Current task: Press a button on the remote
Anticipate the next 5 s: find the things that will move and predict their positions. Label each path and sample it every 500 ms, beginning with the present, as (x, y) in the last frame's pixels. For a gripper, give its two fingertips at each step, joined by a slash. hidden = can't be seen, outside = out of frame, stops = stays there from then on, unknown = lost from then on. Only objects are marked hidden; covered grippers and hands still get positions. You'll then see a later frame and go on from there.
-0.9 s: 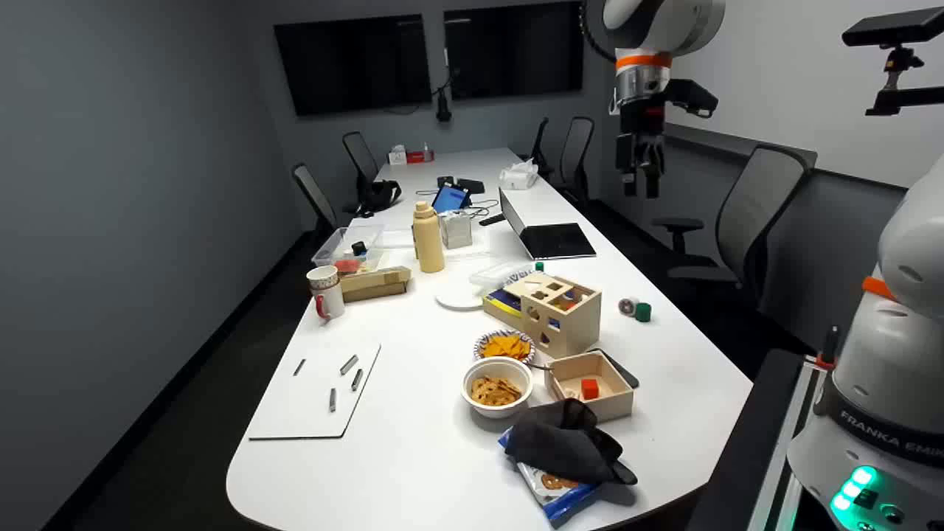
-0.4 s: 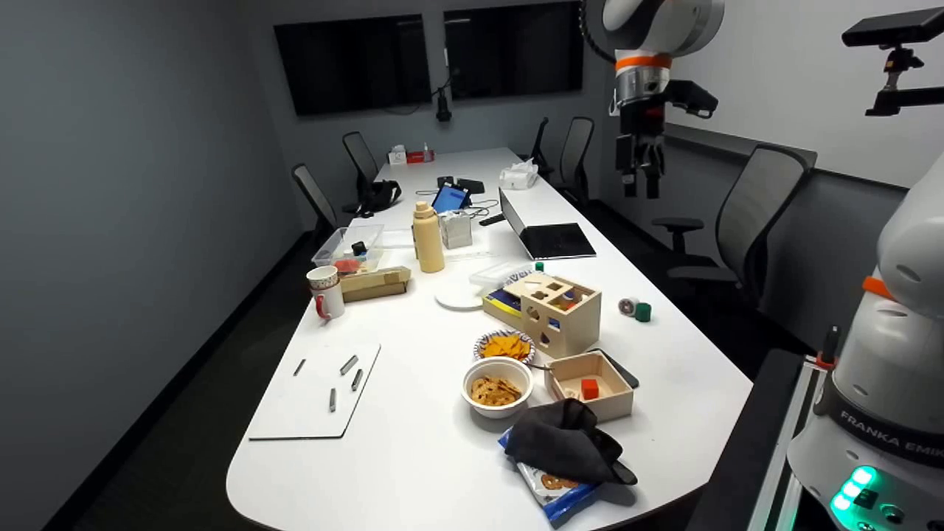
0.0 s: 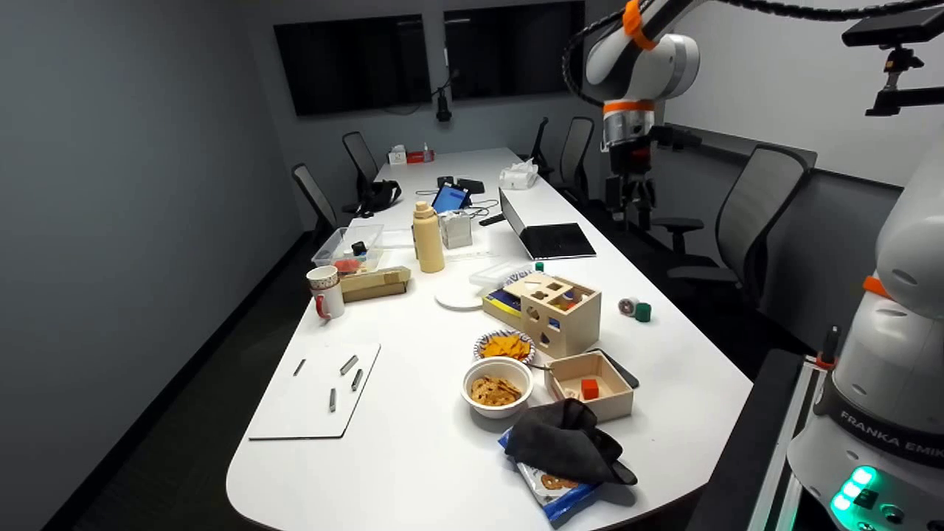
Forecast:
gripper: (646, 230)/(625, 233) (627, 279)/(603, 286) (627, 309)/(602, 315) (620, 332)/(610, 335) (612, 347)/(612, 347) (606, 357)/(606, 357) (604, 361)/(604, 361) (605, 360)/(605, 360) (602, 354)/(601, 354) (589, 317)/(589, 317) (591, 307)/(591, 307)

